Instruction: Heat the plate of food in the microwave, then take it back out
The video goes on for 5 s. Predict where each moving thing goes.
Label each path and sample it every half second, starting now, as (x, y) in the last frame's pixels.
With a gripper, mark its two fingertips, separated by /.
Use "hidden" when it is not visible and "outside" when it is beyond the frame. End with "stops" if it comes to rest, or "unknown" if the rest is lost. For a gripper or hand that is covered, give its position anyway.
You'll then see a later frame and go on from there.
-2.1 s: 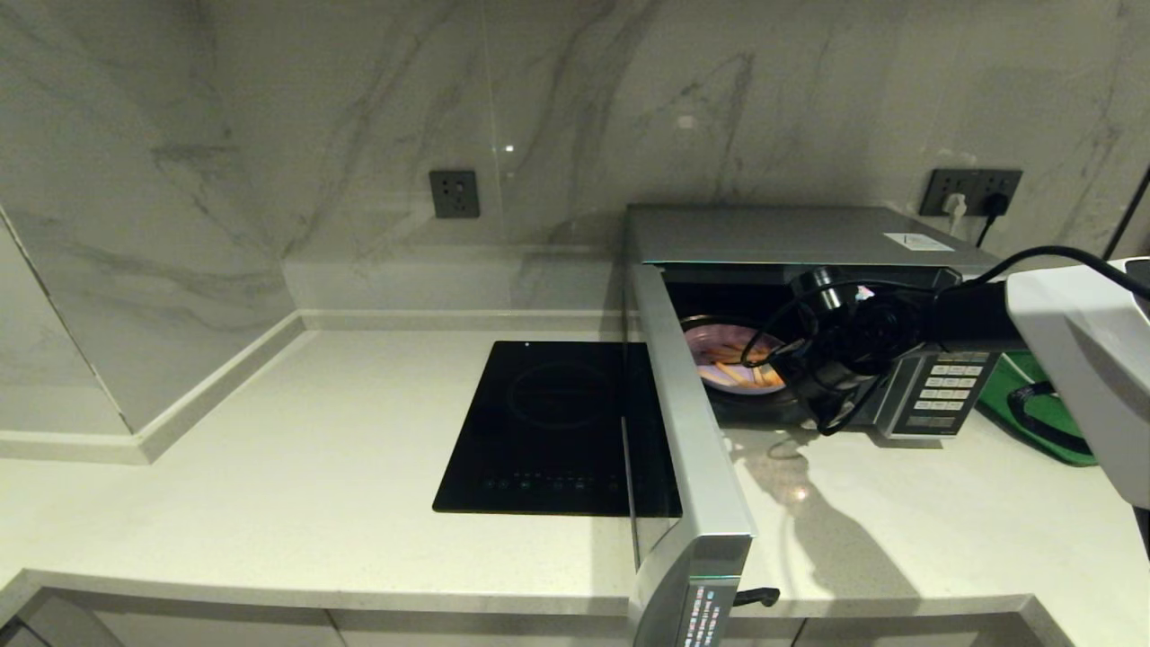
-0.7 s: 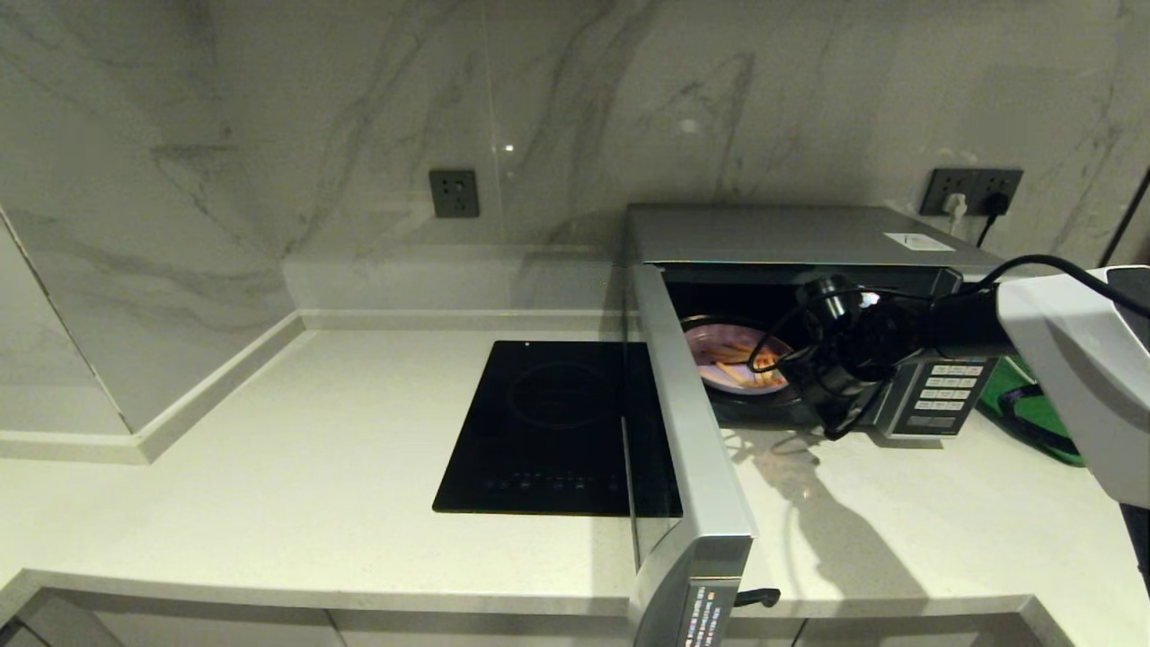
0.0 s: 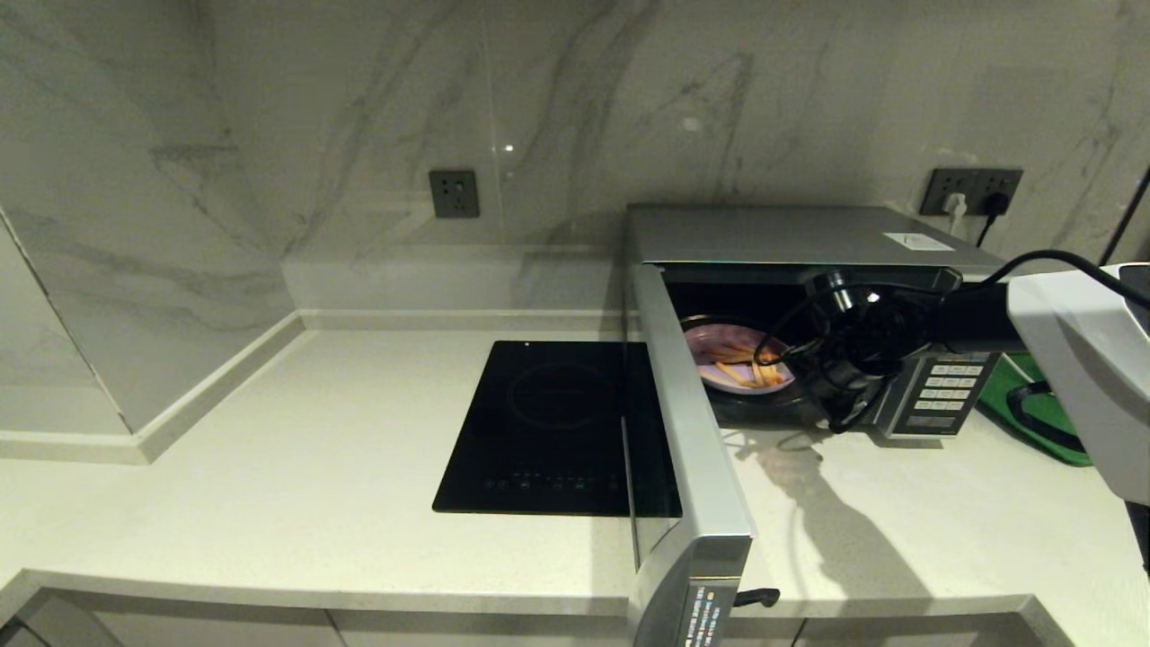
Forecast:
purple plate of fries: (742, 358) (739, 358) (742, 360) (746, 362) (753, 364) (762, 362) (762, 363) (765, 347) (785, 383) (903, 418) (1030, 455)
robot's right gripper: (773, 361)/(810, 412) (770, 368)/(807, 418) (773, 376)/(811, 426) (788, 376)/(827, 427) (797, 380)/(824, 417) (803, 386)/(804, 387) (803, 384)/(805, 386) (805, 368)/(806, 369) (830, 404)/(832, 405) (918, 446)/(920, 448) (1106, 505)/(1108, 507)

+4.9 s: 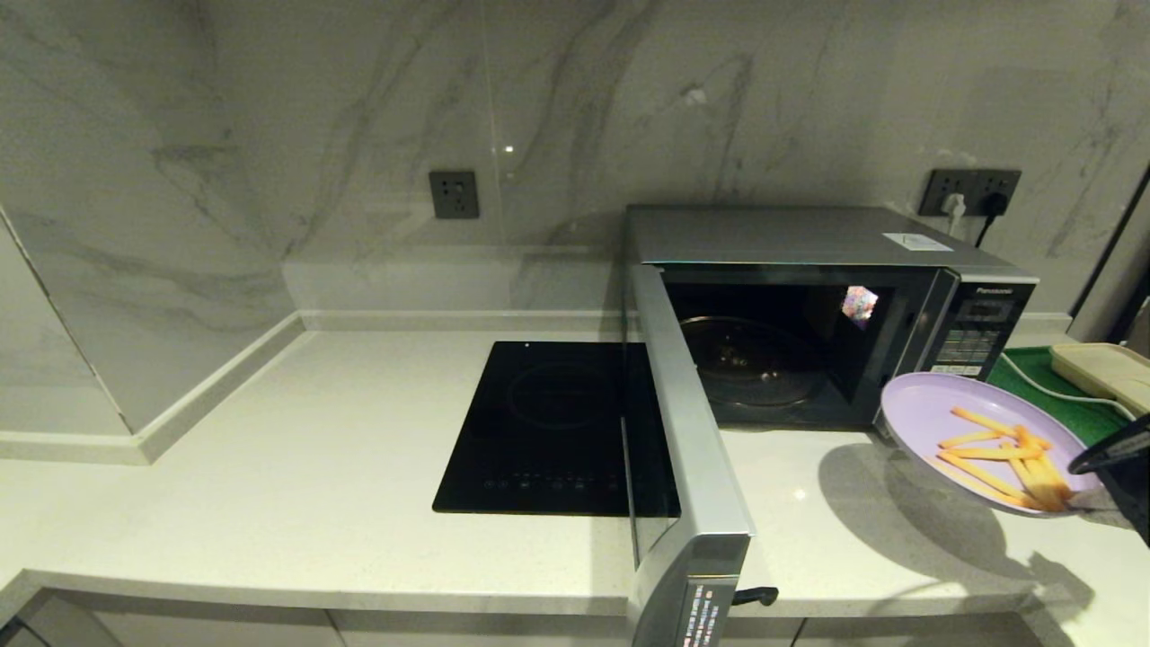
purple plate of fries: (990, 444) (1101, 485) (1136, 521) (1134, 536) (1133, 547) stops
robot's right gripper: (1058, 488)/(1059, 490) outside outside outside outside outside outside (1145, 489)/outside (1118, 462)/(1120, 463) (979, 374)/(981, 375) (736, 313)/(738, 313)

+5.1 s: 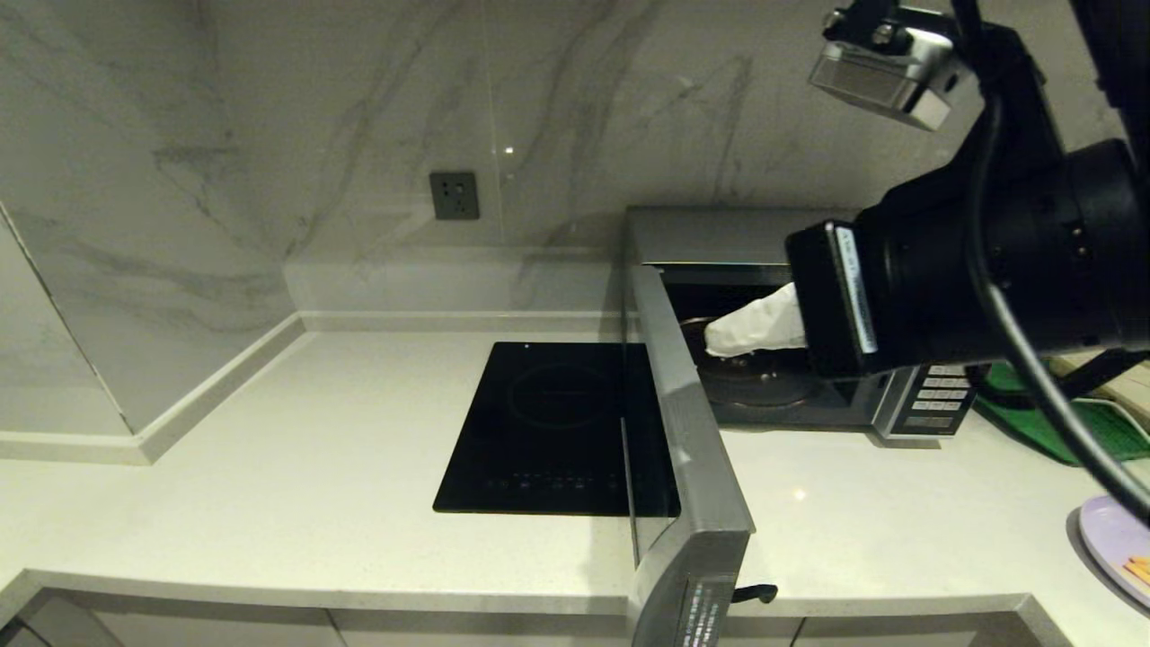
silver and black microwave door: (676, 457) (679, 457) (682, 457) (736, 463) (790, 451) (812, 431) (816, 408) (810, 385) (801, 365) (794, 357) (791, 354)
robot's right gripper: (692, 329)/(695, 329) (596, 424)/(599, 422) (621, 484)/(624, 483) (710, 449)/(713, 448) (852, 379)/(856, 379) (928, 403)/(931, 403) (958, 381)/(961, 381) (942, 345)/(945, 346) (901, 320)/(904, 320) (888, 298)/(890, 299) (891, 284)/(893, 285)

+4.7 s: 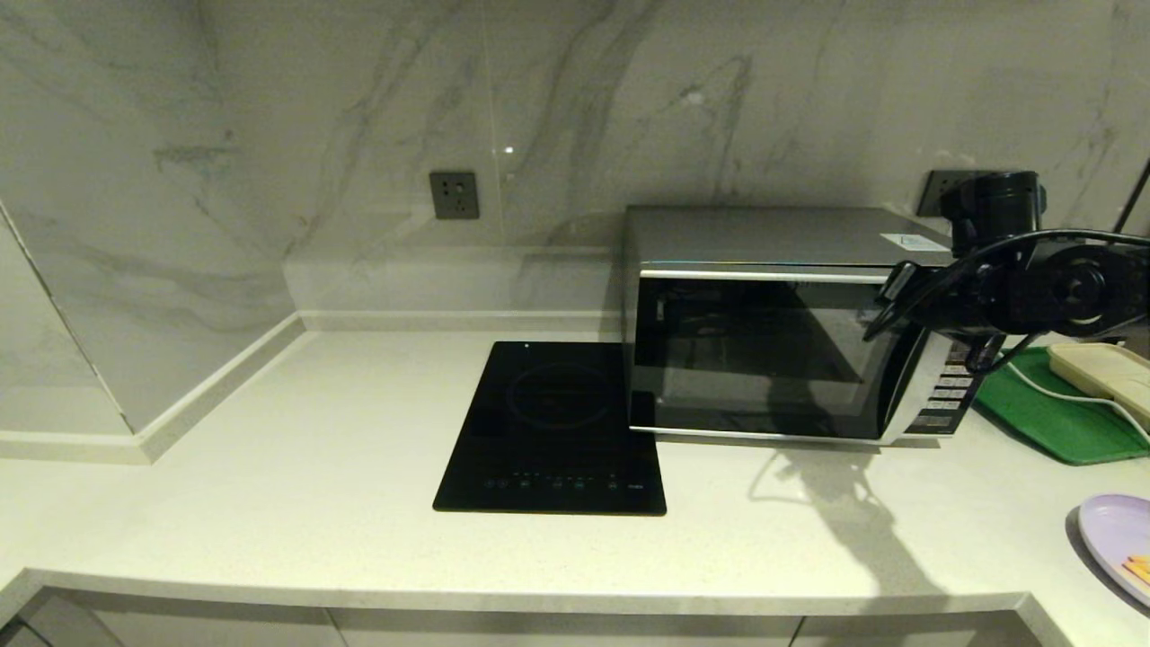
robot's right gripper: (888, 295)/(890, 296) (891, 276)/(893, 277) (895, 278)/(897, 279) (996, 268)/(998, 269) outside outside outside outside outside outside outside

